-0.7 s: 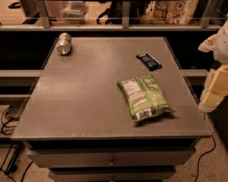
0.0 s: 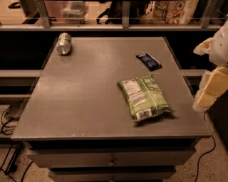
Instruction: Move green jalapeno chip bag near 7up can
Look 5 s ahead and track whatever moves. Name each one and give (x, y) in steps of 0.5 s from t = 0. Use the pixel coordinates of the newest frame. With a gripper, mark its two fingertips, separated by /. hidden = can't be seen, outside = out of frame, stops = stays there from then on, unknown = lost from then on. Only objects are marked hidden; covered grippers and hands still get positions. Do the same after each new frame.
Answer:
green jalapeno chip bag: (145, 97) (145, 97) (145, 97) (145, 98) (146, 94) (143, 85) (134, 71) (118, 57) (113, 54) (111, 55) (105, 53)
robot gripper with yellow fingers: (195, 52)/(197, 108) (179, 61)/(181, 111) (164, 70)/(165, 115) (152, 82)/(152, 114) (151, 84)/(150, 102) (149, 75)/(147, 89) (140, 60)/(139, 75) (123, 46)/(122, 60) (118, 43)/(116, 57) (115, 44)/(114, 57) (109, 44)/(107, 56)

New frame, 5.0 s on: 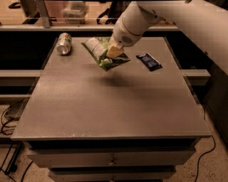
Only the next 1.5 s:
green jalapeno chip bag: (105, 53) (99, 52) (93, 51) (89, 51)
robot gripper with yellow fingers: (109, 44)/(107, 56) (102, 43)/(100, 55) (95, 43)/(93, 54) (90, 43)/(88, 53)

